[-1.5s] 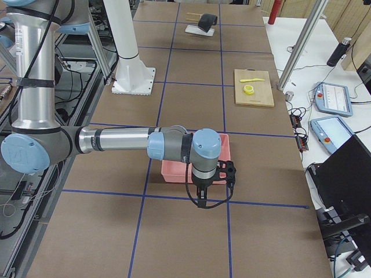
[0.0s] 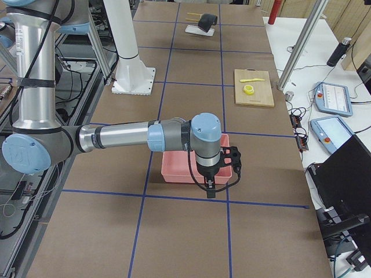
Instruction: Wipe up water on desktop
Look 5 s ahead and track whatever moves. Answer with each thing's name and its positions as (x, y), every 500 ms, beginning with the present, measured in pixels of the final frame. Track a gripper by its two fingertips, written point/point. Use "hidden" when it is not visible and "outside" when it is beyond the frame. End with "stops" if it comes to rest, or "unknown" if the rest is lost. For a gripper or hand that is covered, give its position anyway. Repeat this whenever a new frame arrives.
robot's left gripper: outside outside outside outside outside/(216, 4) (213, 11)/(212, 14) (212, 14)/(211, 17) stops

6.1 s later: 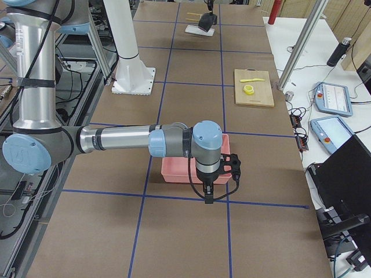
dark gray cloth: (207, 22) (209, 21) (213, 20) (216, 20) (219, 22) (221, 26) (224, 38) (227, 49) (227, 56) (227, 59) (226, 61)
robot's left gripper: (211, 17)/(211, 17) (212, 17)/(212, 17) (215, 16)/(215, 16) (219, 13)/(219, 14) (222, 14)/(222, 14) (224, 18)/(224, 18) (227, 21)/(227, 21) (229, 36)/(229, 36) (231, 52)/(232, 52) (234, 51)/(234, 51) (231, 53)/(231, 53)
robot's right gripper: (207, 180)/(209, 201) (208, 177)/(210, 199) (214, 163)/(218, 183) (219, 152)/(224, 172) (220, 141)/(229, 157) (225, 118)/(233, 134) (225, 98)/(230, 113) (223, 80)/(226, 93) (220, 70)/(223, 82) (216, 70)/(219, 81) (217, 70)/(219, 80)

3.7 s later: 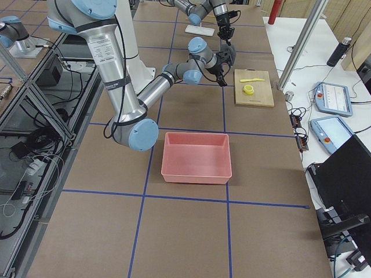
dark gray cloth: (228, 54) (227, 57) (226, 60) (226, 62) (225, 62) (224, 61) (223, 61) (223, 61) (222, 61) (218, 69) (215, 78)
robot's left gripper: (230, 46)/(230, 46) (232, 53)/(233, 52) (233, 51)/(234, 51) (228, 54)/(229, 54) (224, 52)/(225, 52) (223, 52)/(223, 52) (223, 52)/(224, 51) (225, 51)/(225, 51) (225, 52)/(225, 52) (223, 52)/(227, 50) (223, 39)/(232, 35)
robot's right gripper: (222, 73)/(226, 86) (217, 70)/(220, 81) (216, 70)/(219, 81) (217, 70)/(220, 80) (219, 75)/(220, 78) (220, 76)/(220, 76) stops

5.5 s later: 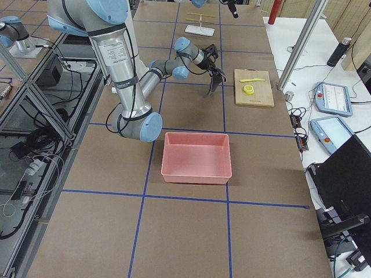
dark gray cloth: (216, 81) (216, 81) (216, 81) (215, 84) (214, 90) (212, 105) (213, 115) (213, 116) (211, 98) (205, 97) (196, 102)
robot's left gripper: (236, 18)/(237, 19) (239, 4)/(235, 11) outside outside outside stops
robot's right gripper: (220, 75)/(220, 75) (220, 75)/(220, 75) (220, 76)/(220, 76) (220, 75)/(220, 76) (218, 84)/(218, 84) (214, 110)/(215, 110) (217, 134)/(217, 134) (220, 112)/(220, 112) (210, 90)/(210, 90) (207, 84)/(207, 84) (193, 98)/(193, 98)

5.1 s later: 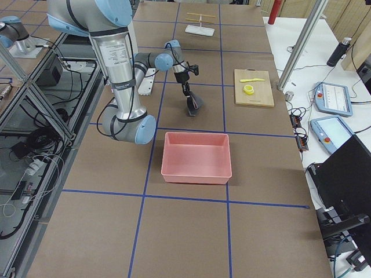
dark gray cloth: (194, 104) (186, 114) (184, 103) (189, 90) (197, 89) (205, 94) (213, 99) (211, 121) (207, 141) (206, 150) (206, 160)
robot's right gripper: (190, 101)/(190, 101) (180, 112)/(180, 112) (182, 96)/(182, 96) (190, 83)/(190, 83) (199, 70)/(199, 70) (209, 69)/(209, 69) (217, 84)/(217, 84) (215, 114)/(215, 114) (202, 139)/(203, 139) (201, 138)/(205, 145) (197, 142)/(202, 157)

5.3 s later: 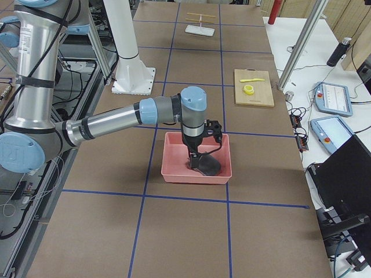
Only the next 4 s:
robot's right gripper: (190, 149)/(194, 167) (173, 165)/(173, 185) (172, 171)/(171, 191) stops

